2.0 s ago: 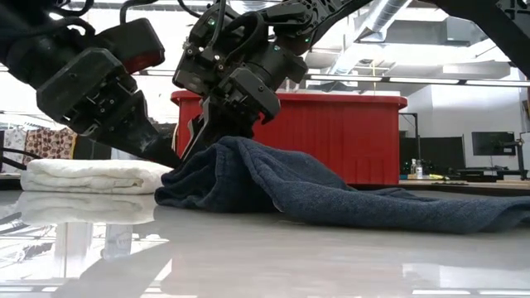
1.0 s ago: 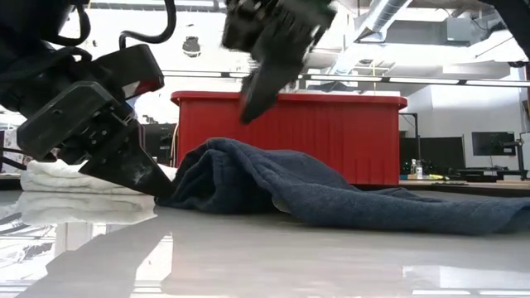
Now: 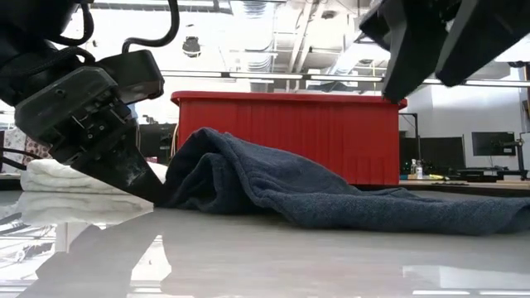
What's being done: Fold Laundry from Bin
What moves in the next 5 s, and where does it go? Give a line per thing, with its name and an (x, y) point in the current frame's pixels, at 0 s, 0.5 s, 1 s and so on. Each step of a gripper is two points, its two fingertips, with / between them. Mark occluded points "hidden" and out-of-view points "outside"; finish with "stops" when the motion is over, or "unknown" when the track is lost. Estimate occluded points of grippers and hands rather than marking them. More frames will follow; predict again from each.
dark blue pants: (315, 189) (315, 189) (315, 189) (315, 189) (315, 189) (315, 189) (317, 188) (312, 184) (303, 178) (294, 172) (289, 171)
robot's left gripper: (152, 213)/(152, 213) (152, 214)/(152, 214) (154, 212)/(154, 212) (156, 212)/(156, 212) (154, 213)/(154, 213) (152, 215)/(152, 215) (151, 216)/(151, 216) (150, 216)/(150, 216) (147, 218)/(147, 218) (147, 218)/(147, 218) (143, 188)/(143, 188)
robot's right gripper: (437, 76)/(386, 96) (416, 113)/(376, 125) (422, 191)/(385, 183) (416, 188)/(415, 188) (361, 114)/(359, 114) (409, 175)/(361, 171) (409, 230)/(395, 222) (380, 128)/(380, 128) (334, 121)/(334, 121) (319, 133)/(319, 133) (315, 139)/(315, 139)

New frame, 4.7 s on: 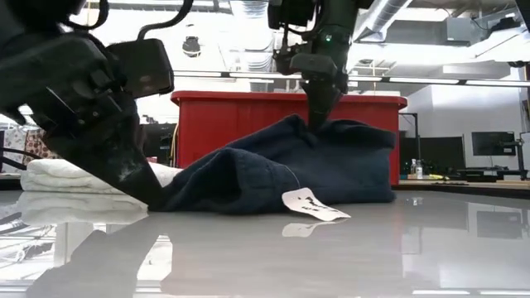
dark blue pants: (290, 170) (288, 172) (287, 174) (274, 178) (253, 183) (253, 183) (253, 183) (251, 183) stops
robot's left gripper: (147, 215)/(147, 215) (151, 158)/(151, 158) (234, 98)/(234, 98) (226, 170)/(226, 170) (214, 183)/(214, 183) (211, 185)/(211, 185) (211, 185)/(211, 185) (210, 186)/(210, 186) stops
robot's right gripper: (315, 134)/(316, 134) (309, 146)/(309, 146) (307, 147)/(308, 147) (308, 148)/(310, 148) (307, 150)/(303, 149) (303, 172)/(301, 169) (296, 171)/(295, 168) (306, 191)/(305, 187) (313, 183)/(313, 182) (291, 173)/(292, 172) (277, 168)/(280, 167)

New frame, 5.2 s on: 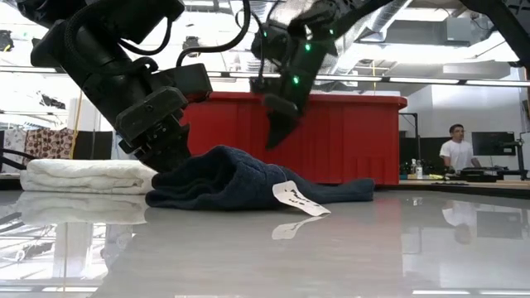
dark blue pants: (248, 183) (247, 183) (246, 182) (245, 182) (245, 182) (245, 182) (245, 182) (245, 182) (245, 182) (242, 182) (237, 183)
robot's left gripper: (206, 190)/(206, 190) (204, 192)/(204, 192) (221, 121)/(221, 121) (245, 106)/(245, 106) (249, 149)/(253, 145) (256, 174)/(263, 171) (255, 179)/(256, 179) (255, 179)/(258, 177) (247, 186)/(250, 184) (247, 180)/(247, 180) (234, 172)/(234, 172)
robot's right gripper: (268, 150)/(273, 148) (287, 75)/(281, 96) (477, 48)/(417, 89) outside/(495, 92) outside/(522, 64) outside outside outside outside outside outside

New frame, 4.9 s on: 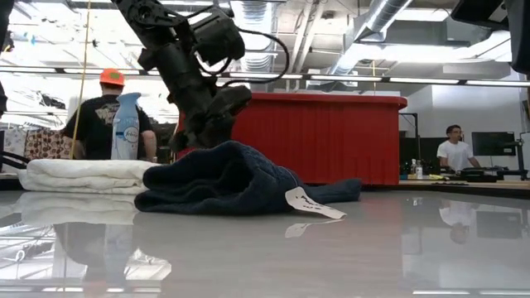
robot's left gripper: (237, 167)/(237, 167) (224, 178)/(227, 176) (231, 139)/(234, 137) (249, 168)/(249, 168) (242, 180)/(242, 180) (242, 181)/(242, 181) (242, 181)/(242, 181) (244, 180)/(244, 180) (246, 143)/(246, 143) (239, 123)/(239, 123) (233, 160)/(233, 160)
robot's right gripper: outside outside outside outside (406, 43)/(385, 62) (302, 119)/(285, 111) (300, 185)/(268, 165) (293, 240)/(271, 217) (289, 229)/(288, 228) (293, 231)/(292, 229) (293, 232)/(292, 230)

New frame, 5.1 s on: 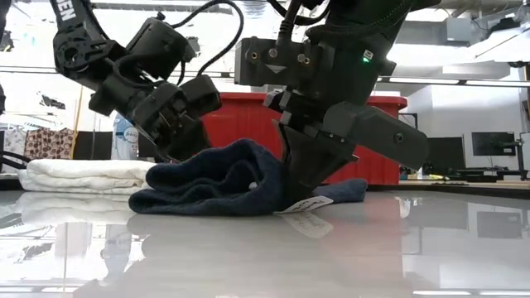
dark blue pants: (239, 183) (243, 175) (260, 159) (277, 162) (287, 166) (287, 166) (296, 171) (304, 176) stops
robot's left gripper: (230, 171)/(230, 171) (221, 203)/(221, 203) (215, 207)/(215, 207) (210, 208)/(210, 208) (201, 204)/(201, 204) (202, 205)/(202, 205) (203, 205)/(203, 205) (203, 205)/(203, 205) (211, 192)/(211, 192) stops
robot's right gripper: (294, 233)/(293, 231) (291, 202)/(290, 200) (287, 140)/(287, 140) (310, 142)/(310, 142) (320, 148)/(321, 148) (299, 151)/(300, 151) (309, 150)/(310, 150) (321, 168)/(326, 168) (326, 154)/(339, 153) (319, 109)/(320, 112) (308, 124)/(296, 121)

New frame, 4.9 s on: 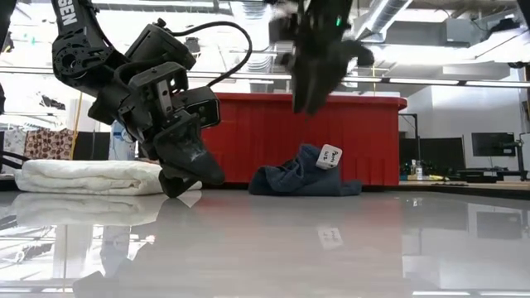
robot's left gripper: (209, 190)/(209, 190) (213, 190)/(213, 190) (218, 191)/(218, 191) (219, 191)/(219, 191) (221, 191)/(221, 191) (221, 191)/(221, 191) (228, 185)/(228, 185) stops
robot's right gripper: (307, 105)/(296, 104) (307, 151)/(293, 148) (308, 155)/(293, 152) (306, 168)/(300, 166) (307, 151)/(306, 151) (316, 146)/(316, 147) (312, 143)/(313, 143) (308, 140)/(310, 142) (309, 134)/(311, 139) (311, 126)/(305, 137) (307, 159)/(304, 159)

